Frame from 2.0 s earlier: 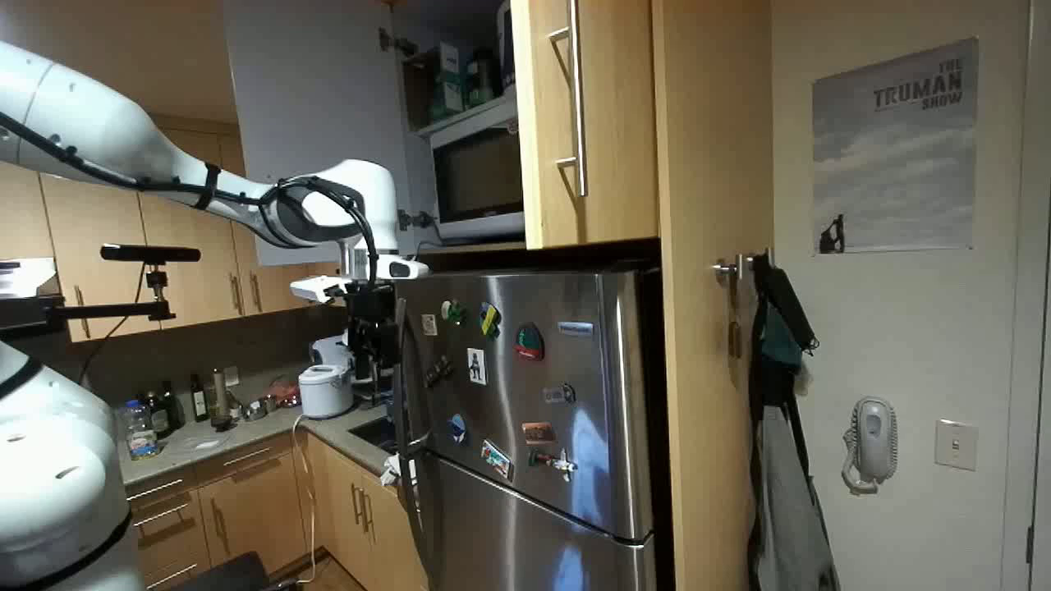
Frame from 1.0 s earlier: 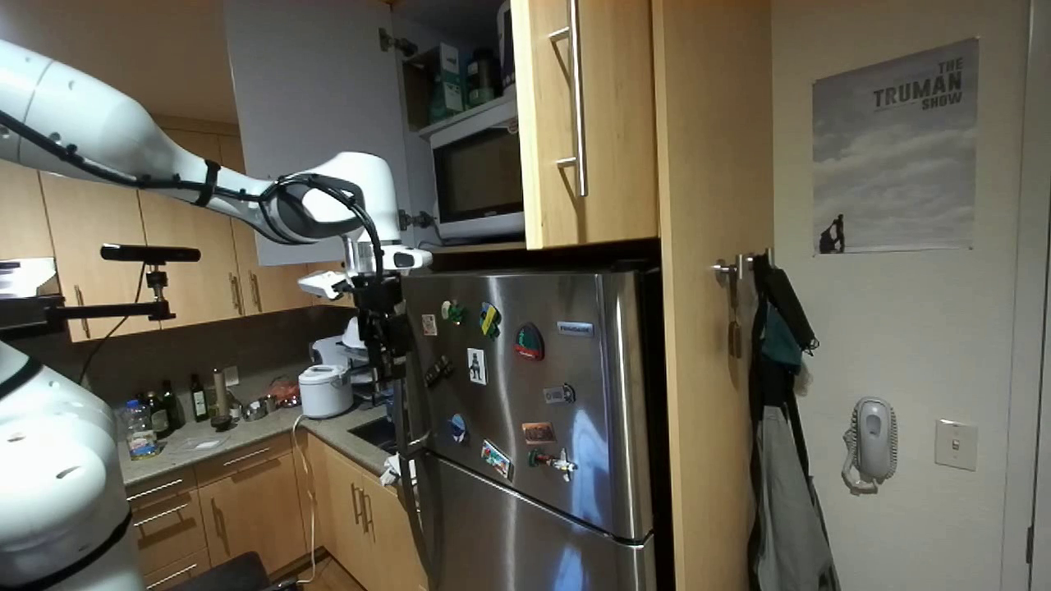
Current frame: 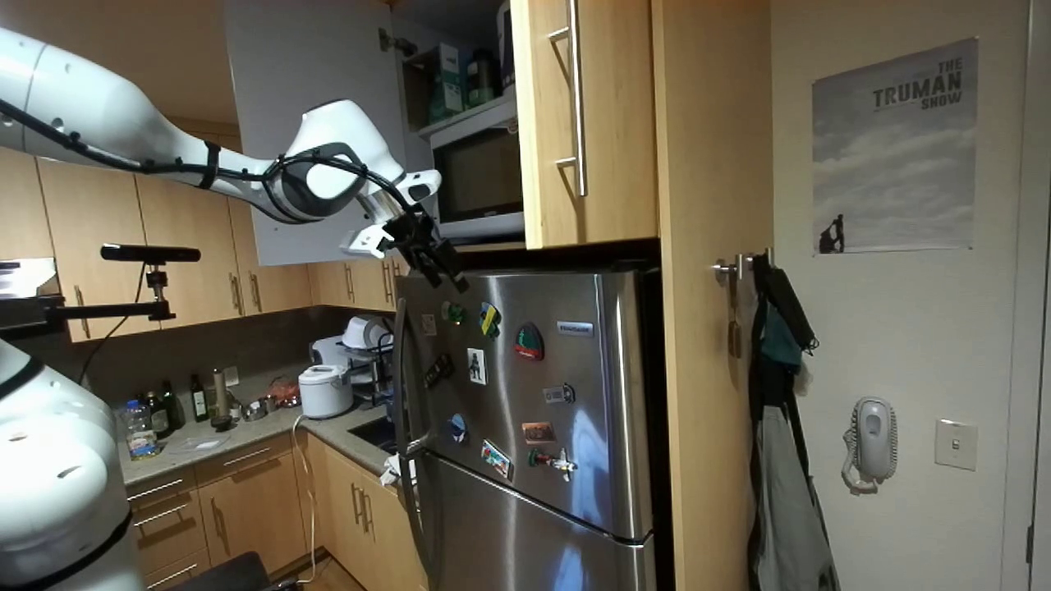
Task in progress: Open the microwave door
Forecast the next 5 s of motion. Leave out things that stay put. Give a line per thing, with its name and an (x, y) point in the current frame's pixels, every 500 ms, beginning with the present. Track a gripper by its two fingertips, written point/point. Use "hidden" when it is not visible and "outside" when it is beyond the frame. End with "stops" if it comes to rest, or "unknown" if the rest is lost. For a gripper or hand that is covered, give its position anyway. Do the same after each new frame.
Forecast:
gripper: (467, 288)/(442, 285) (463, 295)/(437, 290) (473, 271)/(446, 264) (494, 245)/(464, 245) (493, 243)/(463, 240) (511, 226)/(481, 221) (539, 204)/(506, 202) (547, 194)/(513, 193) (544, 200)/(509, 198) (542, 202)/(507, 200) (558, 192)/(523, 191)

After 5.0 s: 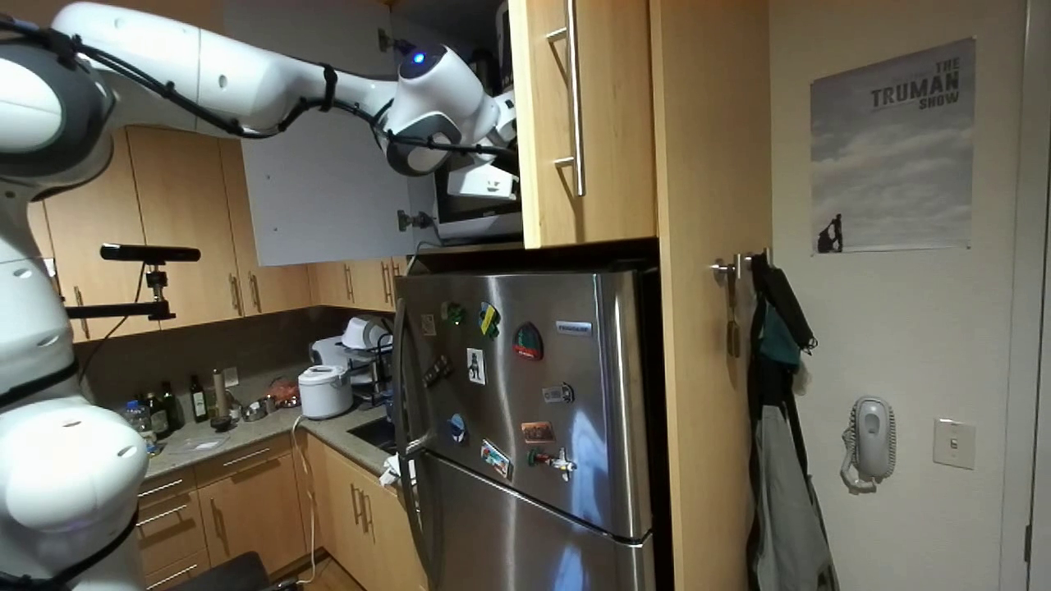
gripper: (558, 192)/(523, 191) (564, 189)/(529, 189) (564, 182)/(528, 182) (560, 184)/(530, 183) (551, 186)/(542, 185) (544, 183)/(542, 183) (523, 184)/(522, 184) (512, 185)/(501, 184) (526, 177)/(495, 176) (558, 168)/(521, 168) (571, 166)/(534, 165)

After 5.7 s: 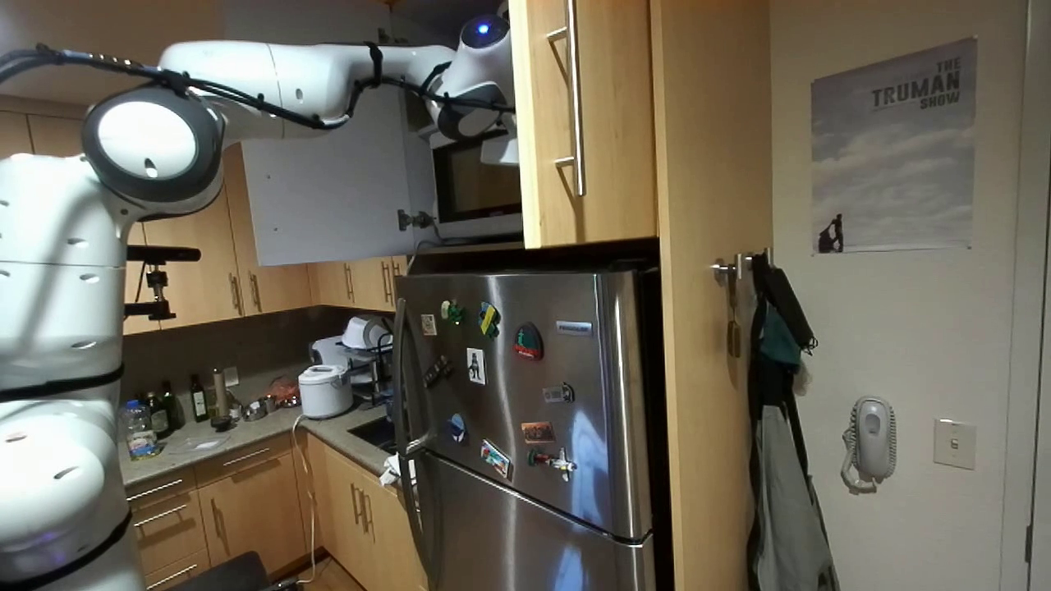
silver microwave door with dark window: (479, 169) (479, 169) (479, 169) (477, 168) (476, 167) (468, 166) (462, 166) (456, 166) (451, 166) (444, 166) (438, 166)
gripper: (565, 168)/(544, 167) (564, 166)/(563, 166) (556, 162)/(554, 162) (545, 161)/(543, 161) (533, 161)/(531, 161) (516, 161)/(514, 161) (498, 162)/(496, 162) (481, 163)/(479, 163) (468, 163)/(466, 163) (453, 171)/(451, 172) (440, 183)/(438, 183)

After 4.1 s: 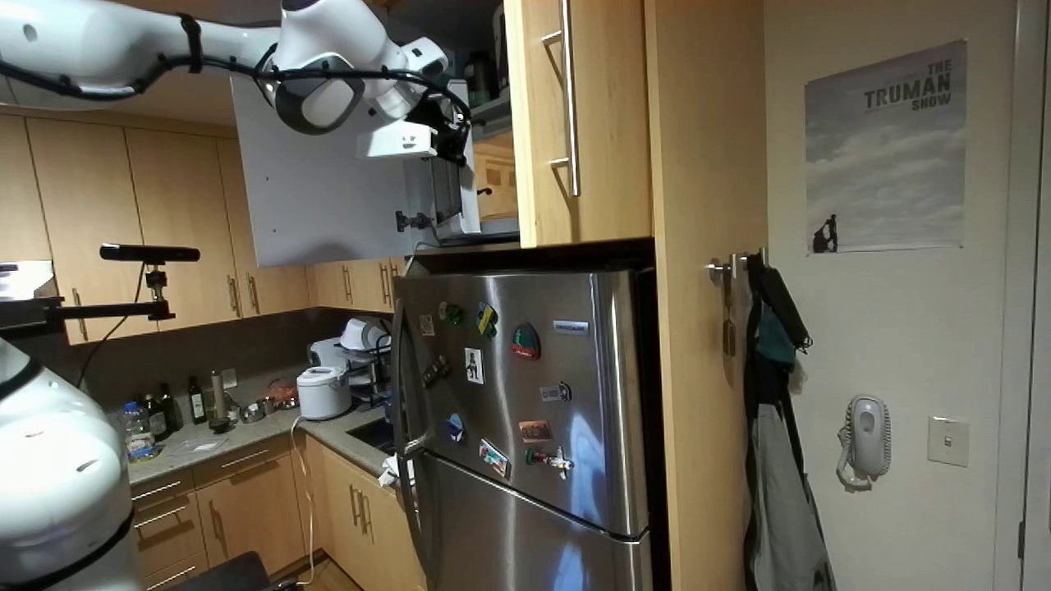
silver microwave door with dark window: (450, 166) (443, 166) (437, 166) (433, 166) (429, 167) stops
gripper: (466, 163)/(464, 164) (451, 172)/(449, 173) (440, 186)/(438, 187) (436, 198)/(433, 199) (439, 199)/(432, 200) (444, 200)/(414, 206) (444, 195)/(404, 203) (439, 182)/(399, 191) (435, 164)/(395, 176) (434, 160)/(395, 172) (440, 150)/(402, 163)

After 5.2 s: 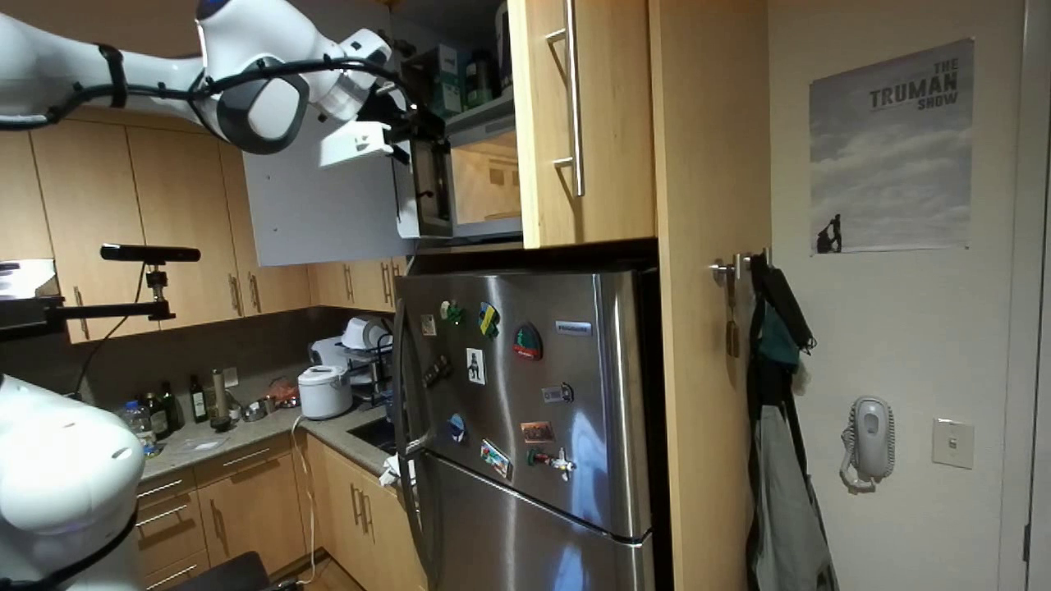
gripper: (449, 147)/(412, 160) (471, 166)/(439, 174) (471, 179)/(459, 181) (466, 178)/(465, 178) (456, 188)/(455, 189) (448, 194)/(447, 194) (443, 190)/(443, 190) (437, 197)/(437, 197) (430, 202)/(430, 203) (437, 193)/(436, 193) (460, 187)/(458, 188)

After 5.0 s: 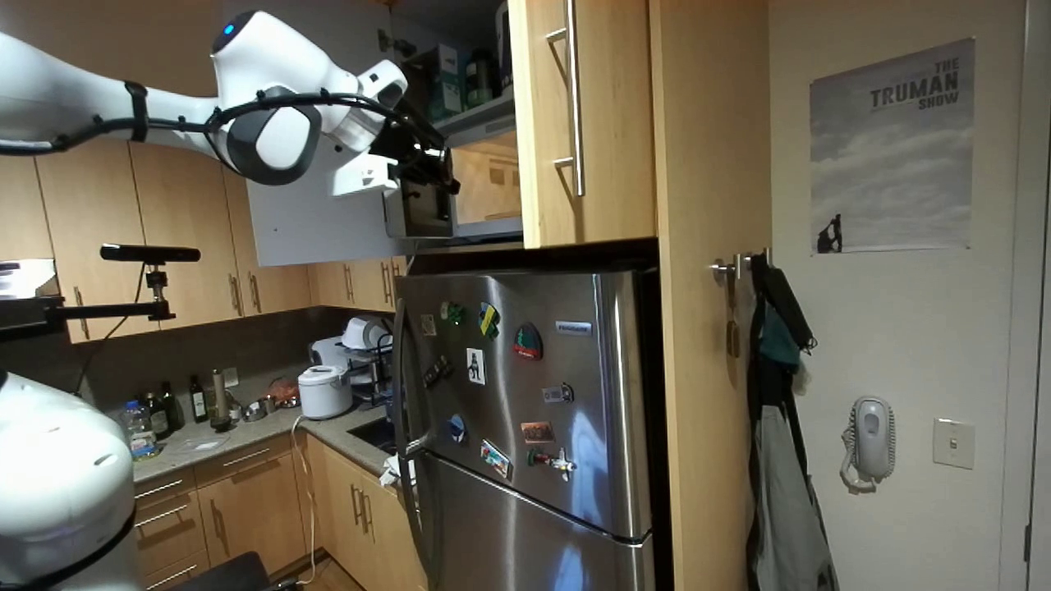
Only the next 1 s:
gripper: (460, 187)/(458, 188) (466, 208)/(465, 209) (455, 241)/(454, 241)

